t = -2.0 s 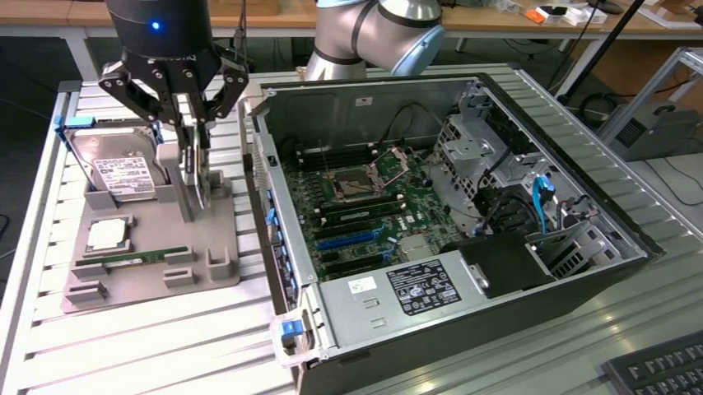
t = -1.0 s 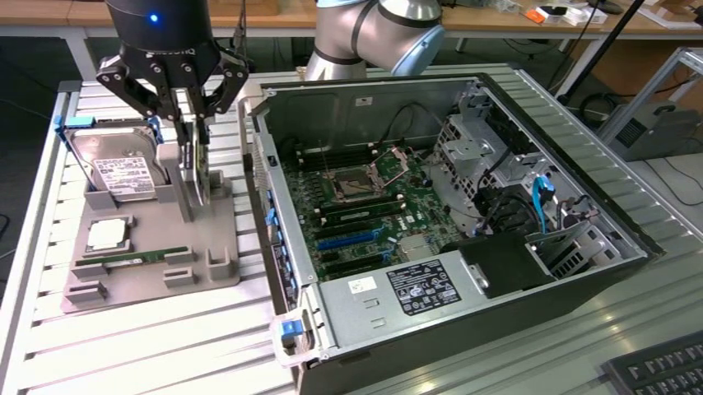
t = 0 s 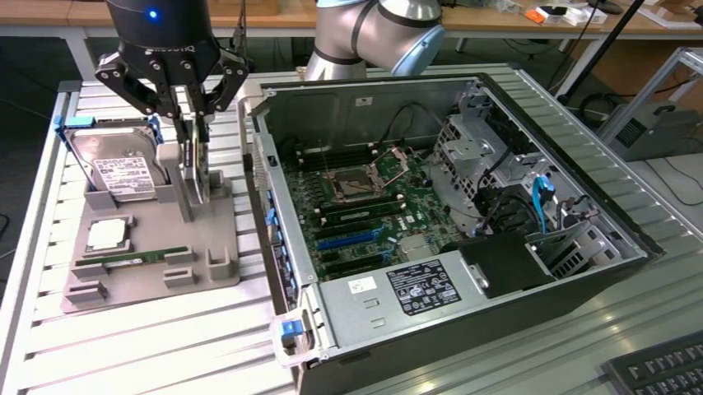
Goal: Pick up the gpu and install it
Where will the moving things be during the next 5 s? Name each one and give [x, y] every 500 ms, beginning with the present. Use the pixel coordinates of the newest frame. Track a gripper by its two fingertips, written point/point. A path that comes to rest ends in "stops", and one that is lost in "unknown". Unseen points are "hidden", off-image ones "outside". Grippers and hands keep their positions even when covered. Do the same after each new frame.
graphics card: [193, 154] [193, 153] [193, 150] [192, 148] [192, 147] [191, 145] [191, 142] [191, 140] [190, 138] stops
black two-finger gripper: [182, 142]/[203, 139] [182, 140]/[203, 138] [182, 138]/[203, 136] [181, 136]/[202, 134] [181, 135]/[202, 133] [180, 133]/[201, 130] [180, 130]/[201, 128] [179, 128]/[201, 126] [179, 126]/[200, 124] stops

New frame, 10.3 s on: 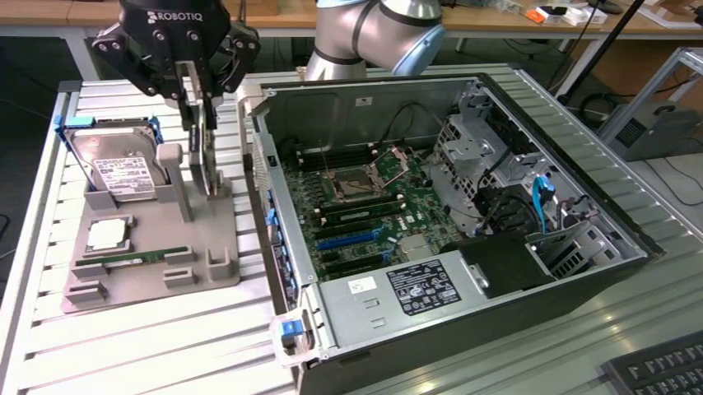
graphics card: [201, 139] [210, 141] [221, 142] [235, 142] [248, 142] [257, 141] [263, 140] [268, 139] [272, 139] [276, 139] [281, 138]
black two-finger gripper: [188, 128]/[211, 126] [197, 130]/[220, 128] [209, 132]/[231, 129] [222, 132]/[244, 129] [236, 132]/[257, 129] [245, 131]/[266, 129] [250, 131]/[271, 129] [255, 130]/[276, 128] [260, 130]/[281, 128] [264, 130]/[285, 128] [269, 130]/[290, 127]

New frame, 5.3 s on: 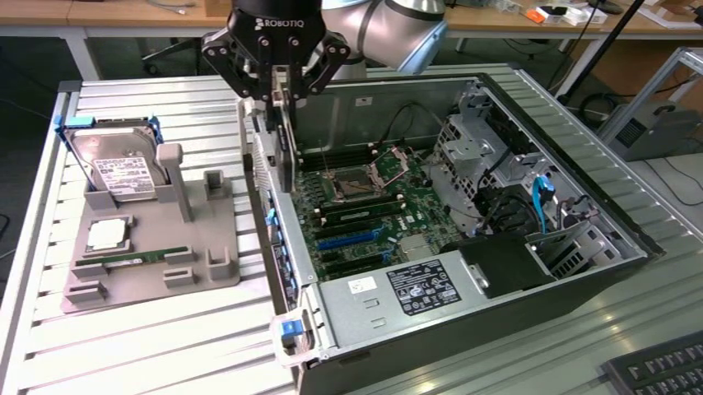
graphics card: [283, 138] [288, 137] [290, 137] [294, 137] [298, 136] [301, 136] [303, 135] [306, 135] [309, 135] stops
black two-finger gripper: [271, 129]/[292, 127] [276, 129]/[297, 127] [278, 129]/[299, 127] [281, 129]/[302, 127] [286, 128]/[306, 126] [288, 128]/[309, 126] [291, 128]/[312, 126] [294, 127]/[315, 125] [297, 127]/[318, 125] stops

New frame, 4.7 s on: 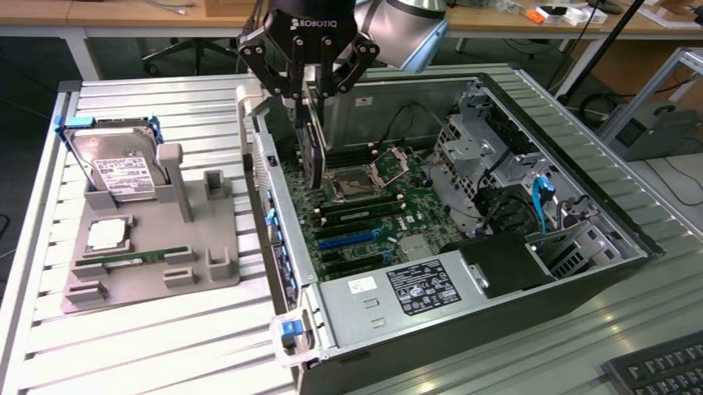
graphics card: [313, 135] [315, 135] [320, 135] [325, 134] [328, 133] [331, 133] [333, 133] [336, 133] [338, 132] stops
black two-finger gripper: [301, 127]/[322, 125] [303, 127]/[324, 125] [307, 127]/[328, 125] [312, 126]/[333, 124] [315, 126]/[336, 123] [318, 125]/[339, 123] [321, 125]/[341, 123] [323, 125]/[343, 123] [326, 125]/[346, 122] stops

